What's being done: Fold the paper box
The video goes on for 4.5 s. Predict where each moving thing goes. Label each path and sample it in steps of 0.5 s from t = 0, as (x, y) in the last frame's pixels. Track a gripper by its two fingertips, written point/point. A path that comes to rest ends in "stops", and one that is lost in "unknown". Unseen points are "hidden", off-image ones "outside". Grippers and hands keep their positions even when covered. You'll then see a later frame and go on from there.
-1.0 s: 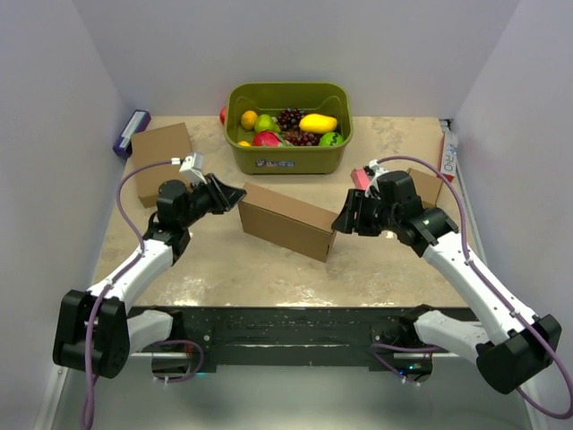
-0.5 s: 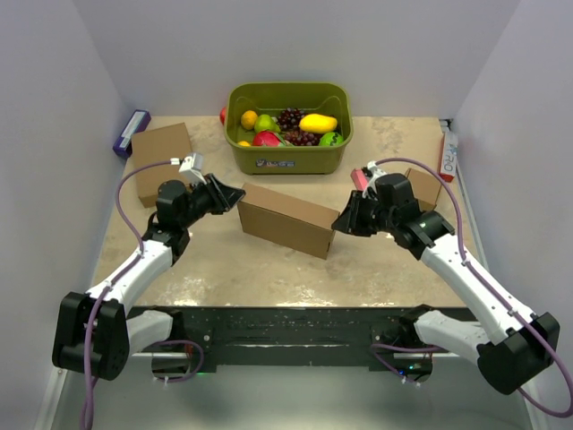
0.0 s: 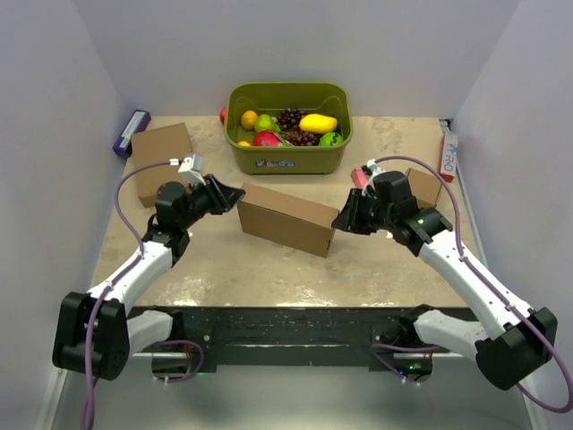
brown cardboard box: (288, 219) (288, 219) (286, 219) (287, 218) (295, 215) (300, 212) (286, 220) (274, 228) stops
robot's left gripper: (237, 192)/(243, 191) (226, 177)/(246, 177) (220, 208)/(237, 209) (249, 245)/(262, 245) (275, 231)/(289, 233) (278, 227)/(292, 230) (218, 215)/(239, 211) (196, 204)/(221, 199) (168, 185)/(197, 181) (170, 173)/(200, 176)
robot's right gripper: (334, 224)/(340, 225) (328, 198)/(355, 197) (304, 207)/(325, 200) (302, 208)/(317, 202) (307, 213)/(321, 208) (303, 216)/(316, 212) (274, 228)/(287, 223) (269, 223)/(291, 213) (343, 184)/(367, 187) (368, 169)/(396, 171)

